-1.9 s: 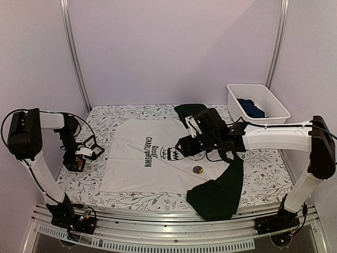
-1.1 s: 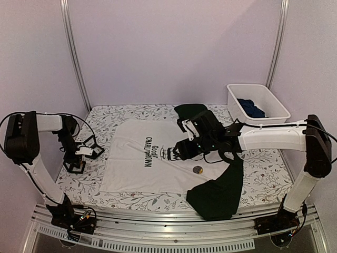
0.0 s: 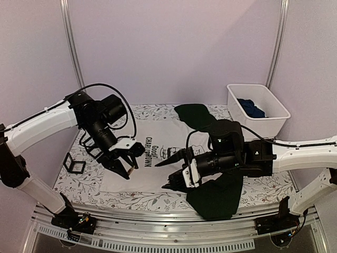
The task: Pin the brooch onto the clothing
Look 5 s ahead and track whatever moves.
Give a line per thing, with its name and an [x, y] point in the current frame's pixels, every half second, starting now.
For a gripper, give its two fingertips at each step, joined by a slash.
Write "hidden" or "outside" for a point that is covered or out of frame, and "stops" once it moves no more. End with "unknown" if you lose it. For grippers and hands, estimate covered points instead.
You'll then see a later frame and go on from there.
round orange brooch with white back: [131, 170] [137, 182] [135, 184] [132, 184] [135, 183] [133, 184] [145, 165] [157, 144] [174, 130] [192, 129] [189, 135]
robot's left gripper: [137, 170]/[129, 179] [144, 181]/[135, 190] [143, 184]/[134, 192] [139, 185]/[130, 193] [141, 183]/[132, 191] [141, 184]/[132, 192] [144, 148]/[132, 171] [115, 120]/[116, 147] [112, 137]/[113, 165] [173, 126]/[178, 143] [183, 128]/[183, 136]
robot's right gripper: [162, 186]/[156, 166] [145, 186]/[140, 175] [141, 183]/[140, 180] [138, 184]/[136, 181] [136, 183]/[134, 177] [136, 181]/[136, 181] [140, 169]/[140, 169] [161, 147]/[161, 147] [178, 134]/[178, 134] [198, 131]/[198, 131] [194, 137]/[194, 137]

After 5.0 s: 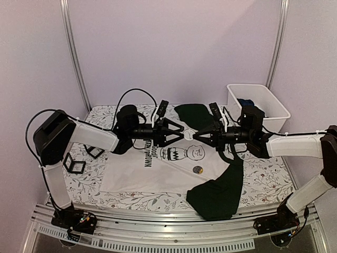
round orange brooch with white back: [189, 135] [186, 137] [187, 136] [187, 137] [187, 138] [187, 138] [187, 139] [187, 139] [188, 141] [189, 143] [190, 145]
robot's left gripper: [183, 128]/[183, 136] [183, 137]/[183, 142] [184, 138]/[184, 140] [183, 138]/[183, 138] [184, 139]/[184, 140] [184, 140]/[184, 140] [184, 141]/[184, 141] [184, 141]/[184, 142] [183, 141]/[183, 142] [186, 145]/[186, 145] [186, 146]/[186, 146]
robot's right gripper: [194, 137]/[194, 137] [191, 138]/[191, 138] [192, 138]/[192, 138] [192, 139]/[192, 137] [191, 142]/[191, 136] [188, 142]/[188, 137] [187, 141]/[188, 140] [186, 141]/[186, 141] [185, 142]/[185, 139] [191, 151]/[192, 144] [192, 153]/[191, 146]

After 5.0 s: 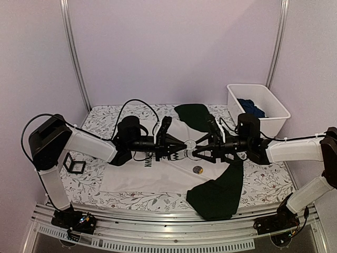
round orange brooch with white back: [190, 145] [190, 145] [190, 147] [199, 147] [210, 146] [214, 146] [214, 139] [213, 142] [211, 156] [213, 165] [214, 155]
robot's left gripper: [186, 146]/[186, 146] [186, 147]/[186, 147] [186, 148]/[186, 148] [179, 141]/[181, 158] [142, 170]/[139, 177] [135, 177]/[129, 185] [171, 158]/[171, 168] [178, 161]/[178, 170] [178, 150]/[179, 159] [168, 135]/[169, 143] [172, 138]/[173, 149]
robot's right gripper: [193, 154]/[192, 146] [194, 147]/[195, 144] [193, 147]/[193, 146] [198, 143]/[198, 142] [213, 154]/[213, 154] [216, 148]/[216, 148] [216, 138]/[217, 138] [215, 143]/[216, 143] [213, 159]/[213, 159] [216, 168]/[216, 168] [215, 155]/[215, 155]

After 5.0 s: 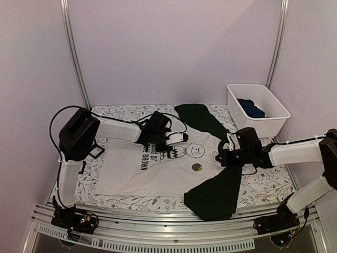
round orange brooch with white back: [215, 156] [204, 137] [202, 142] [202, 145] [194, 151] [190, 161] [188, 164] hidden hidden hidden [178, 176]
round blue and yellow brooch: [196, 167] [196, 167] [196, 167] [197, 167] [196, 169] [194, 173] [192, 176] hidden hidden hidden hidden
robot's left gripper: [171, 137]/[172, 148] [177, 164]/[176, 175] [177, 168]/[175, 178] [176, 170]/[176, 176] [177, 172]/[177, 172] [173, 179]/[173, 179] [175, 180]/[175, 180] [176, 178]/[176, 178] [176, 178]/[176, 178] [175, 180]/[175, 180] [172, 176]/[170, 183]
robot's right gripper: [216, 158]/[216, 158] [206, 141]/[206, 141] [205, 145]/[205, 145] [206, 148]/[206, 148] [196, 153]/[196, 153] [198, 163]/[198, 163] [189, 169]/[189, 169] [187, 174]/[187, 174] [186, 178]/[186, 178] [183, 180]/[183, 180] [183, 178]/[183, 178]

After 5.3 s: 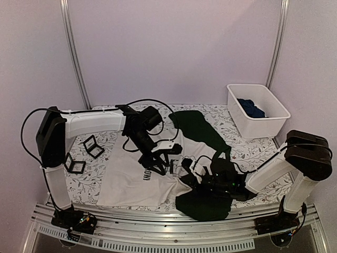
robot's left gripper: [168, 166]/[164, 174] [169, 177]/[166, 188] [177, 175]/[177, 178] [175, 180]/[175, 180] [169, 187]/[169, 187] [172, 186]/[172, 186] [173, 186]/[173, 187] [166, 173]/[163, 184] [172, 177]/[171, 185] [172, 178]/[172, 179] [173, 176]/[173, 176]
robot's right gripper: [180, 179]/[180, 179] [181, 182]/[181, 182] [182, 179]/[182, 179] [182, 179]/[182, 179] [181, 181]/[181, 181] [179, 184]/[179, 184] [179, 183]/[179, 183] [180, 182]/[180, 182] [180, 179]/[180, 179] [180, 178]/[180, 178] [184, 185]/[185, 178]

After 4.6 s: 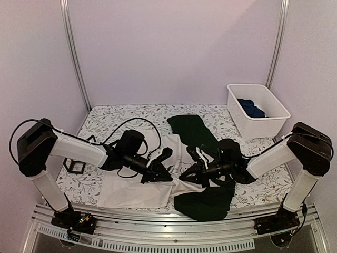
robot's left gripper: [172, 178]/[172, 179] [173, 175]/[173, 176] [173, 175]/[173, 175] [173, 175]/[173, 175] [173, 174]/[173, 174] [173, 174]/[173, 174] [174, 173]/[174, 173] [174, 173]/[174, 174] [168, 177]/[157, 191] [124, 188]/[119, 192] [107, 178]/[101, 183]
robot's right gripper: [180, 178]/[180, 178] [182, 184]/[183, 175] [177, 178]/[178, 171] [176, 175]/[176, 171] [176, 174]/[176, 171] [176, 173]/[177, 172] [178, 173]/[178, 171] [182, 174]/[183, 170] [198, 143]/[204, 142] [207, 157]/[207, 157] [213, 130]/[213, 130]

